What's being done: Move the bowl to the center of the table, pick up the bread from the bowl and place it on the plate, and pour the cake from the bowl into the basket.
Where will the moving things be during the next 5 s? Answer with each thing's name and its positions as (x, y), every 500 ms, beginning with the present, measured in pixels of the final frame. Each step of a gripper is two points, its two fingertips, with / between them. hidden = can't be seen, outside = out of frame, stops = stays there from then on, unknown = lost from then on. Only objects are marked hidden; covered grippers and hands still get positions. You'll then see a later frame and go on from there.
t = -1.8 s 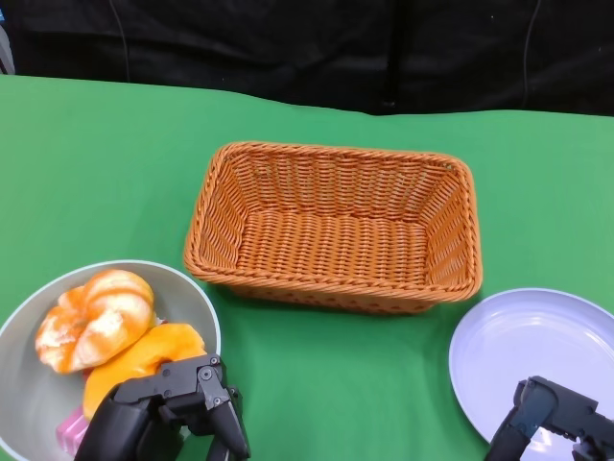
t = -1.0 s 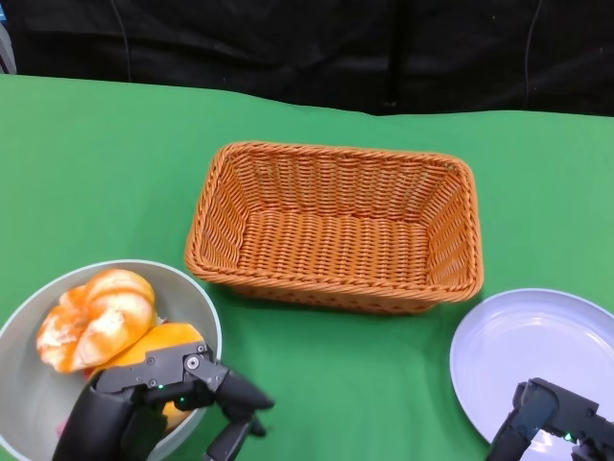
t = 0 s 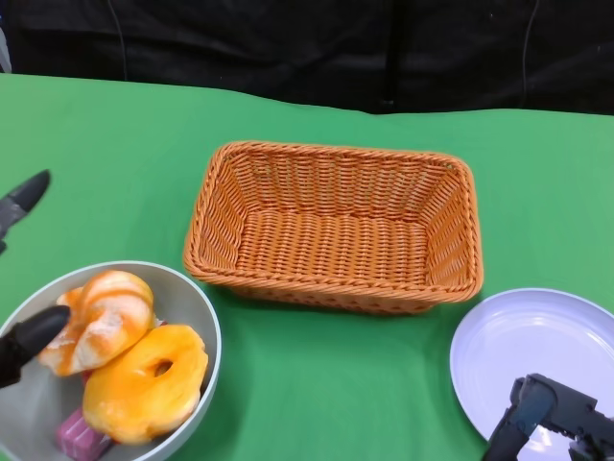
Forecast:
pale gray-green bowl: (105, 368) (105, 368) (105, 368) (105, 368) (118, 364) (161, 370) (204, 375) (247, 377) (290, 383) (323, 390) (337, 389)
orange and white twisted bread ring: (95, 321) (95, 321) (95, 321) (95, 321) (116, 315) (165, 322) (212, 327) (259, 332) (302, 338) (331, 346) (337, 346)
golden bread ring: (146, 382) (146, 382) (146, 382) (146, 382) (157, 382) (196, 399) (236, 413) (276, 421) (317, 429) (348, 435) (356, 431)
magenta cake slice: (87, 431) (87, 431) (87, 431) (87, 431) (99, 423) (136, 426) (173, 427) (210, 424) (249, 426) (279, 431) (291, 433)
salmon pink cake slice: hidden hidden hidden hidden hidden hidden hidden hidden (313, 371) (325, 374) hidden
left black gripper: (69, 311)/(49, 172) (26, 299)/(0, 182) (17, 337)/(0, 251) (20, 350)/(0, 288) (42, 302)/(38, 294) (57, 286)/(71, 302) (85, 272)/(109, 302) (134, 261)/(155, 291) (180, 258)/(200, 291) (211, 263)/(231, 296) (227, 267)/(244, 295)
right black gripper: (511, 459)/(482, 459) (511, 459)/(481, 459) (513, 459)/(483, 459) (513, 459)/(484, 459) (513, 459)/(484, 459) (513, 459)/(484, 459) (487, 454)/(461, 430) (422, 438)/(403, 354) (358, 435)/(328, 320) (338, 421)/(300, 309) (338, 397)/(308, 298)

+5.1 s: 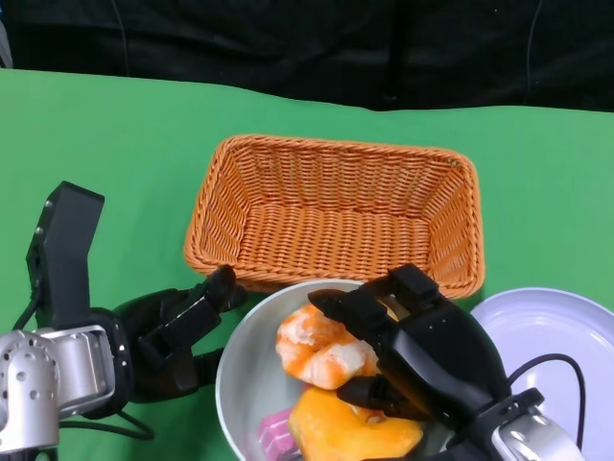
pale gray-green bowl: (338, 388) (328, 383) stops
orange and white twisted bread ring: (336, 345) (338, 340) (374, 318) (410, 296) (458, 284) (551, 314) (549, 376) (547, 406) stops
magenta cake slice: (293, 433) (282, 421) stops
left black gripper: (229, 268)/(246, 294) (231, 275)/(243, 258) (233, 283)/(246, 262) (234, 291)/(250, 266) (232, 297)/(249, 267) (217, 296)/(234, 258) (217, 299)/(231, 261) (215, 303)/(229, 265) (215, 304)/(230, 266) (216, 305)/(231, 267) (219, 307)/(234, 268)
right black gripper: (337, 392)/(309, 297) (334, 384)/(318, 346) (374, 364)/(356, 326) (415, 344)/(394, 306) (464, 333)/(442, 295) (551, 353)/(530, 319) (539, 406)/(513, 337) (526, 413)/(517, 288) (451, 416)/(437, 272) (388, 422)/(368, 269) (372, 437)/(343, 317)

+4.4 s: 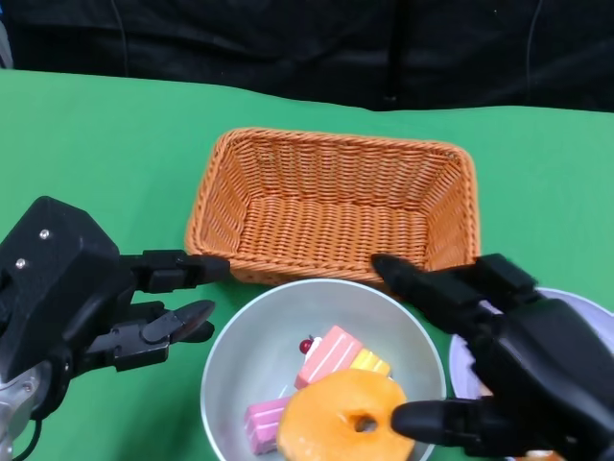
pale gray-green bowl: (323, 387) (326, 387) (328, 386) (334, 387) (351, 391) stops
golden bread ring: (346, 424) (348, 427) (350, 430) (351, 432) (353, 428) (373, 357) (440, 319) (520, 321) (586, 338) (563, 369) (508, 365)
magenta cake slice: (280, 424) (282, 421) (284, 419) (289, 416) (309, 407) stops
salmon pink cake slice: (328, 358) (332, 358) (335, 357) (338, 356) hidden (376, 376) stops
yellow cake slice: (359, 379) (362, 379) (365, 379) (367, 378) hidden (393, 413) stops
left black gripper: (215, 304)/(230, 267) (219, 307)/(233, 268) (222, 309)/(236, 269) (226, 310)/(238, 270) (226, 311)/(238, 271) (226, 311)/(238, 271) (231, 313)/(246, 259) (230, 355)/(274, 300) (224, 397)/(298, 346) (214, 410)/(297, 361) (199, 426)/(291, 382)
right black gripper: (391, 419)/(373, 259) (375, 434)/(348, 308) (359, 449)/(322, 356) (344, 456)/(306, 396) (337, 434)/(322, 401) (363, 366)/(357, 340) (441, 327)/(442, 295) (520, 322)/(520, 288) (584, 328)/(581, 292) (601, 357)/(594, 280) (603, 376)/(598, 255)

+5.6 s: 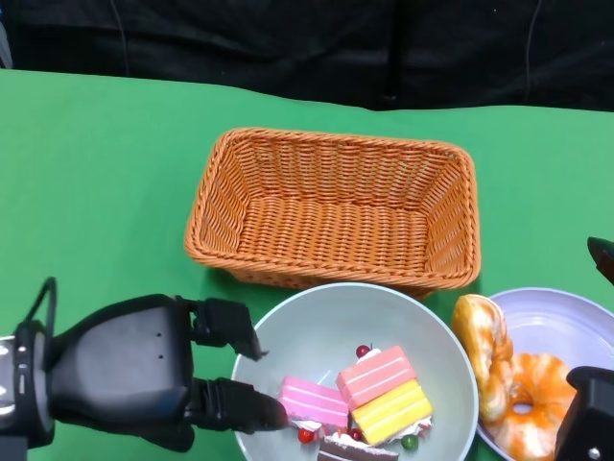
pale gray-green bowl: (355, 392) (352, 392) (353, 387) (357, 392) (339, 360) (328, 321) (344, 256) (361, 199) (381, 174) (379, 140) (363, 121)
magenta cake slice: (313, 405) (311, 405) (321, 400) (310, 401) (295, 375) (283, 353) hidden hidden hidden hidden hidden
salmon pink cake slice: (376, 376) (373, 376) (385, 371) (377, 377) (361, 340) (348, 299) (353, 244) (357, 200) hidden hidden (290, 171)
yellow cake slice: (393, 413) (390, 412) (400, 411) (391, 417) (381, 377) (374, 332) (385, 261) (394, 205) hidden hidden hidden
chocolate cake slice: (358, 458) (356, 458) (361, 457) (351, 458) (346, 429) (342, 405) hidden hidden hidden hidden hidden
left black gripper: (190, 442)/(288, 419) (209, 449)/(300, 437) (225, 449)/(272, 449) (230, 446)/(280, 451) (223, 430)/(258, 428) (224, 405)/(246, 392) (263, 345)/(279, 304) (300, 287)/(308, 224) (332, 240)/(325, 177) (331, 177)/(312, 134) (308, 132)/(289, 115)
right black gripper: (568, 376)/(588, 241) (555, 379)/(585, 227) (548, 358)/(584, 199) (544, 337)/(578, 191) (516, 370)/(535, 235) (492, 399)/(498, 275) (486, 410)/(487, 303) (481, 421)/(477, 326) (477, 425)/(473, 331) (475, 431)/(472, 336) (475, 435)/(473, 340)

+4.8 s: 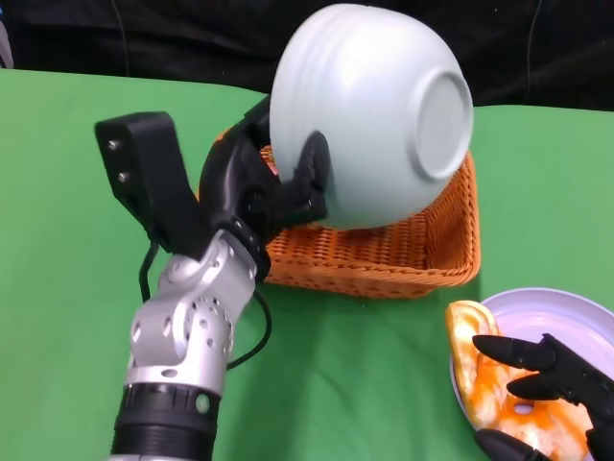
pale gray-green bowl: (369, 117) (353, 127) (337, 136) (334, 135) (328, 200) (318, 282) (304, 337) (297, 359) (292, 361) (288, 363) (288, 363)
salmon pink cake slice: (290, 171) hidden hidden (268, 211) hidden (268, 211) stops
left black gripper: (318, 133)/(293, 110) (293, 131)/(283, 122) (268, 130)/(273, 134) (267, 153)/(263, 119) (260, 253)/(264, 174) (241, 361)/(266, 304) (209, 417)/(246, 403) (211, 428)/(258, 411) (235, 426)/(296, 380) (259, 423)/(334, 349) (250, 405)/(304, 365)
right black gripper: (475, 435)/(472, 340) (476, 436)/(473, 340) (477, 436)/(475, 341) (479, 435)/(477, 340) (480, 434)/(478, 339) (482, 432)/(481, 337) (486, 428)/(488, 331) (483, 425)/(485, 326) (475, 423)/(477, 321) (467, 421)/(469, 316) (456, 421)/(450, 335)

